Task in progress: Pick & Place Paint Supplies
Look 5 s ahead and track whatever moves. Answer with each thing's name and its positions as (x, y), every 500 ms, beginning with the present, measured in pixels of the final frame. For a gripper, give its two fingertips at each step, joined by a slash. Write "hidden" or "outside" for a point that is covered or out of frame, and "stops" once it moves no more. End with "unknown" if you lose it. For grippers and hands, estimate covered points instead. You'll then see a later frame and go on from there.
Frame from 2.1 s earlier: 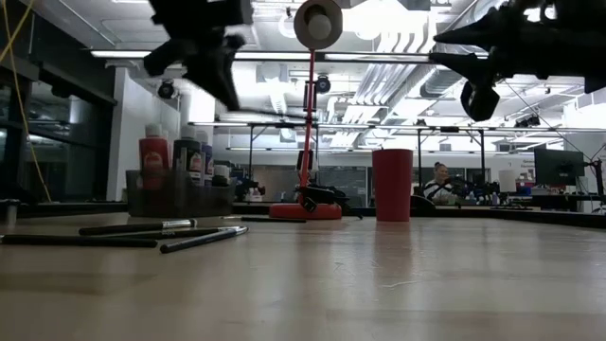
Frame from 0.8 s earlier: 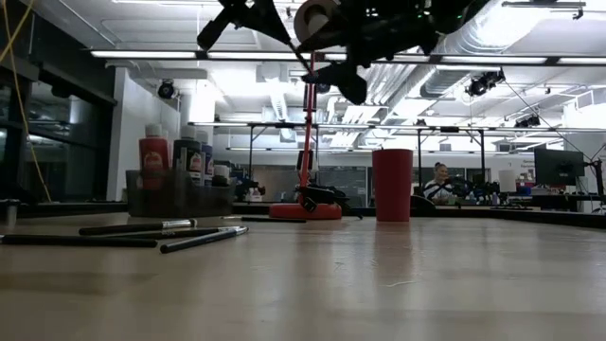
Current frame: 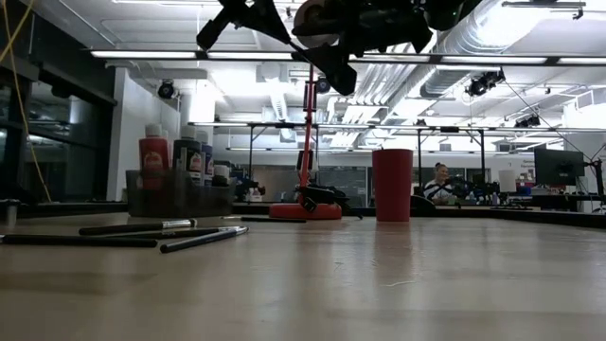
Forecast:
thin black paintbrush: (308, 59) (307, 66) (306, 74) (351, 86) (388, 106) hidden hidden hidden hidden hidden hidden
robot's left gripper: (287, 41)/(287, 41) (287, 41)/(287, 41) (280, 37)/(274, 45) (243, 69)/(237, 76) (247, 96)/(246, 100) (244, 102)/(243, 107) (239, 143)/(237, 145) (232, 191)/(225, 195) (226, 215)/(218, 219) (221, 220)/(214, 223) (207, 235)/(203, 236)
robot's right gripper: (295, 34)/(295, 55) (291, 48)/(291, 50) (293, 62)/(293, 64) (354, 87)/(355, 88) (384, 108)/(386, 108) (379, 125)/(388, 128) (386, 83)/(396, 91) (396, 47)/(403, 58) stops

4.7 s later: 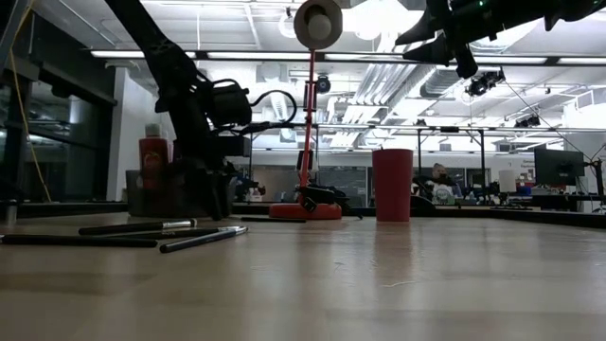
thin black paintbrush: (264, 219) (264, 219) (259, 210) (266, 184) (307, 100) (332, 26) (341, 11) (339, 15) (346, 50) (374, 86) (387, 114)
robot's left gripper: (213, 233)/(205, 235) (203, 236)/(203, 236) (210, 219)/(210, 219) (227, 182)/(227, 182) (271, 97)/(271, 97) (306, 24)/(306, 24) (317, 3)/(317, 3) (318, 2)/(318, 2) (318, 1)/(314, 6) (275, 33)/(270, 38) (262, 87)/(260, 91)
robot's right gripper: (396, 44)/(403, 56) (395, 42)/(402, 54) (394, 40)/(400, 53) (386, 31)/(390, 46) (359, 58)/(366, 71) (353, 18)/(353, 50) outside/(336, 18) (325, 1)/(322, 15) (322, 27)/(322, 28) (364, 76)/(364, 76) (384, 105)/(385, 105)

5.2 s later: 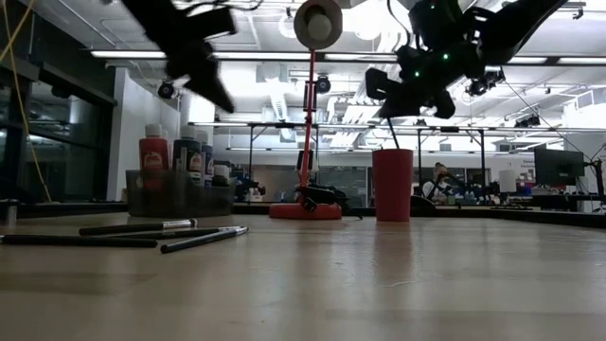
thin black paintbrush: (390, 124) (389, 181) hidden hidden hidden hidden hidden hidden hidden hidden hidden
black paintbrush with silver ferrule: (138, 227) (138, 227) (138, 227) (138, 227) (138, 227) (138, 227) (138, 227) (138, 227) (165, 196) (209, 144) (253, 92)
robot's left gripper: (236, 105)/(236, 107) (201, 122)/(201, 123) (181, 140)/(180, 140) (173, 170)/(175, 167) (178, 198)/(184, 194) (189, 207)/(198, 201) (189, 222)/(200, 217) (174, 236)/(184, 234) (168, 240)/(173, 240) (172, 238)/(172, 238) (276, 105)/(276, 105)
robot's right gripper: (382, 114)/(383, 114) (378, 125)/(384, 126) (380, 88)/(386, 91) (378, 70)/(384, 74) (376, 68)/(382, 73) (376, 70)/(382, 75) (375, 71)/(381, 76) (374, 71)/(380, 76) (374, 71)/(380, 76) (374, 71)/(380, 76) (363, 58)/(367, 66)

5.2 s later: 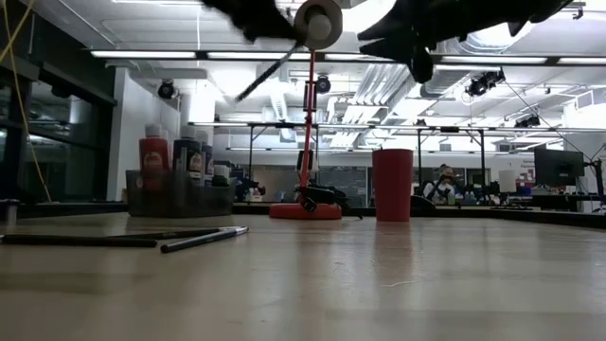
black paintbrush with silver ferrule: (271, 71) (298, 10) (301, 6) (304, 10) (332, 45) (379, 99) (390, 122) hidden hidden hidden hidden
robot's left gripper: (304, 42)/(304, 42) outside outside outside outside (256, 37)/(258, 39) (241, 94)/(242, 94) (209, 148)/(210, 139) (131, 164)/(100, 147) outside outside
robot's right gripper: (359, 41)/(361, 51) outside/(343, 14) outside outside (324, 28)/(325, 29) (379, 101)/(380, 102) (382, 112)/(389, 114) (382, 95)/(392, 99) (381, 91)/(391, 96) (379, 91)/(388, 96) (378, 89)/(386, 95)

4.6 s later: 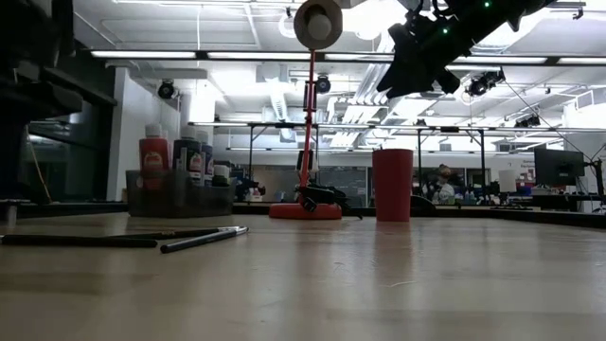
thick black paintbrush: (73, 241) (73, 241) (73, 241) (73, 240) (87, 221) (167, 139) (246, 58) (300, 17) (329, 5) (326, 5) (333, 19)
robot's left gripper: outside outside outside outside outside (23, 184)/(23, 184) (194, 55)/(194, 55) (288, 19)/(288, 19) (303, 11)/(303, 11) (303, 11)/(303, 11) (294, 8)/(289, 15)
robot's right gripper: (379, 90)/(388, 96) (377, 89)/(385, 95) (377, 88)/(385, 94) (377, 88)/(385, 94) (376, 87)/(383, 94) (371, 80)/(377, 90) (361, 16)/(359, 38) (352, 2)/(347, 34) outside/(320, 26) outside/(315, 6) (313, 32)/(312, 33)

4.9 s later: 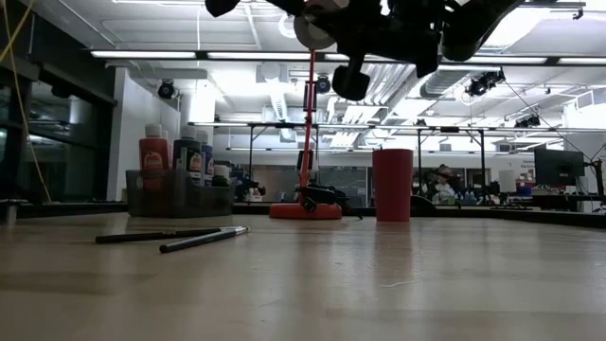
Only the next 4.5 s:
thick black paintbrush: (327, 8) (361, 62) (379, 105) (386, 139) (394, 173) (396, 180) stops
robot's left gripper: (302, 10)/(299, 14) (239, 49)/(233, 58) (233, 121)/(238, 128) (236, 127)/(243, 132) (225, 131)/(230, 135) (203, 157)/(212, 152) (213, 203)/(223, 196) (212, 228)/(222, 225) (198, 232)/(206, 235) (205, 227)/(212, 232)
robot's right gripper: (313, 17)/(313, 18) (348, 83)/(348, 83) (380, 98)/(380, 98) (389, 118)/(391, 119) (388, 114)/(396, 117) (388, 93)/(396, 102) stops

